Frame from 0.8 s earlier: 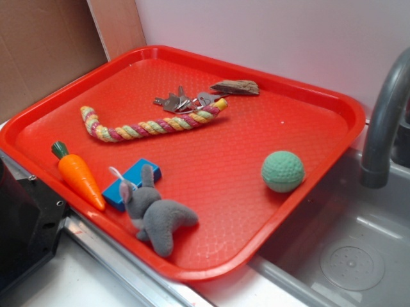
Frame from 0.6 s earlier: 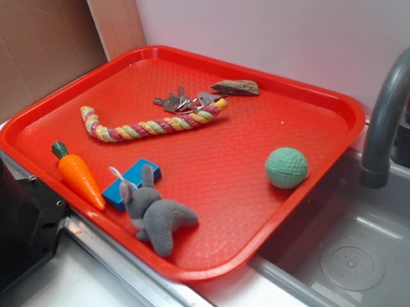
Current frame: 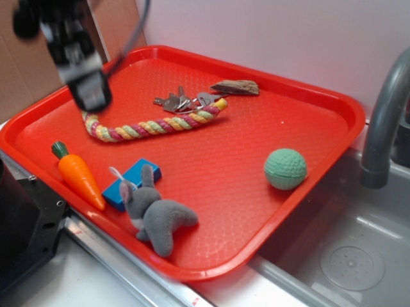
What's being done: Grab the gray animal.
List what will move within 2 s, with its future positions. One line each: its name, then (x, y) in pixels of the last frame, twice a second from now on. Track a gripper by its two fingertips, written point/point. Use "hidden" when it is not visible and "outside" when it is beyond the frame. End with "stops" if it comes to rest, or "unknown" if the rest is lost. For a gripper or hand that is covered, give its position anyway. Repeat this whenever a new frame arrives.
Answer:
gray plush bunny: (156, 212) (156, 212) (162, 214) (158, 202) (153, 189)
robot's right gripper: (81, 67)/(97, 95) (118, 143)/(107, 190) (145, 183)/(131, 231) (177, 198)/(163, 242) (144, 192)/(142, 215)

